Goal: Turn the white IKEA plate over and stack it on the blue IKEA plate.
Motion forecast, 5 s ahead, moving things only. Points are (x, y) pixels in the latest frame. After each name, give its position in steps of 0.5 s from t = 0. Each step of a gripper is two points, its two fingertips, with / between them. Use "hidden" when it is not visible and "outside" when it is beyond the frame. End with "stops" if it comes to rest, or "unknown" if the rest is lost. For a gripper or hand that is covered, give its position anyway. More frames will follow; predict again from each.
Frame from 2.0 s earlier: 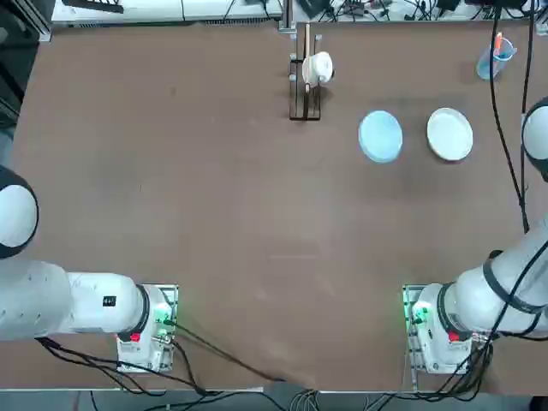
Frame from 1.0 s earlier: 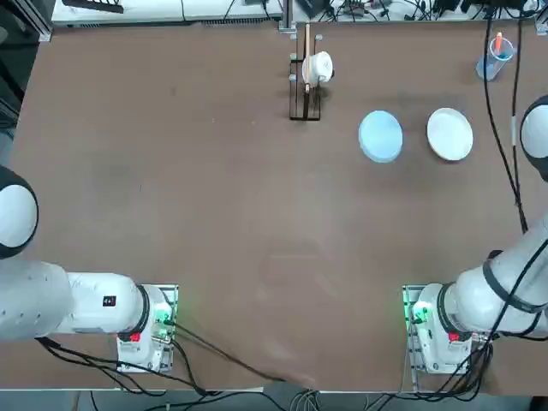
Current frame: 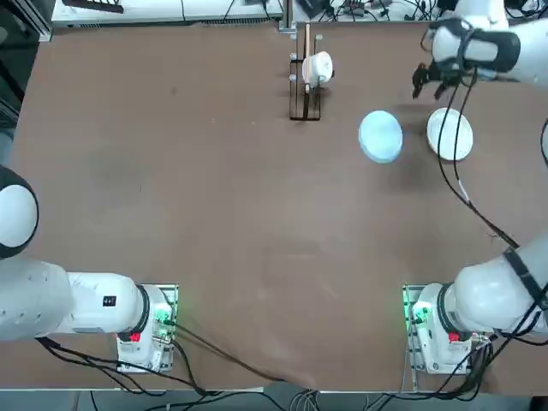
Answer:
white plate: (450, 134) (450, 134) (450, 134) (450, 134) (450, 134) (450, 134) (450, 134) (449, 128) (441, 114) (427, 102) (404, 101)
black robot gripper: (414, 98)/(437, 98) (416, 110)/(435, 111) (417, 123)/(434, 123) (418, 134)/(434, 134) (421, 136)/(433, 136) (425, 138)/(430, 137) (426, 137)/(431, 135) (429, 125)/(433, 123) (423, 107)/(427, 107) (414, 91)/(418, 91) (399, 88)/(402, 90)

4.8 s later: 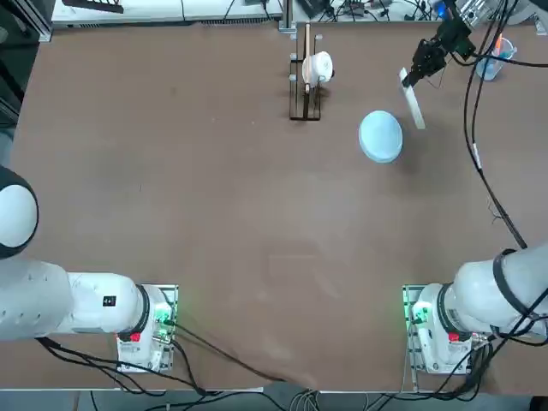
white plate: (412, 98) (396, 103) (379, 108) (365, 117) (363, 125) (372, 125) (379, 122) stops
black robot gripper: (403, 84)/(407, 86) (394, 92)/(397, 94) (385, 100)/(387, 102) (376, 111)/(378, 114) (376, 121)/(378, 124) (387, 120)/(389, 124) (397, 118)/(399, 122) (407, 113)/(410, 116) (420, 109)/(428, 113) (438, 88)/(444, 92) (435, 64)/(445, 64)

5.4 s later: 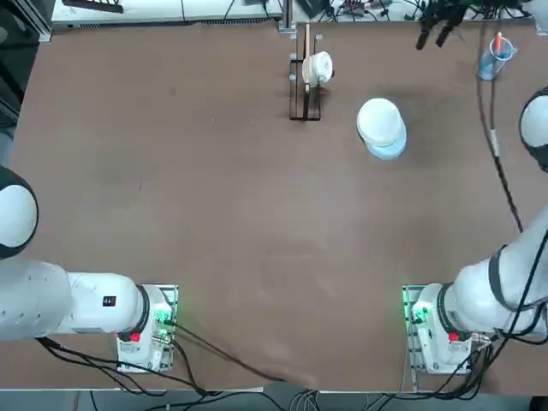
white plate: (379, 122) (379, 122) (379, 122) (379, 122) (382, 124) (387, 128) (388, 130) stops
black robot gripper: (419, 49)/(439, 45) (396, 79)/(419, 79) (388, 104)/(409, 106) (388, 117)/(410, 119) (391, 124)/(412, 128) (397, 127)/(416, 134) (399, 129)/(417, 136) (395, 129)/(413, 136) (391, 125)/(411, 131) (395, 96)/(418, 100) (415, 53)/(443, 54)

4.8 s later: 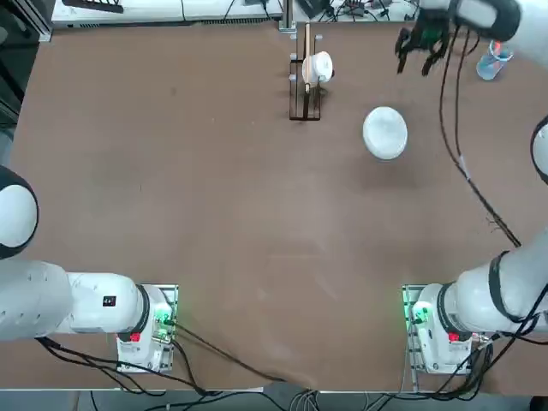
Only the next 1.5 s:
black robot gripper: (399, 73)/(425, 75) (432, 33)/(461, 33) outside outside

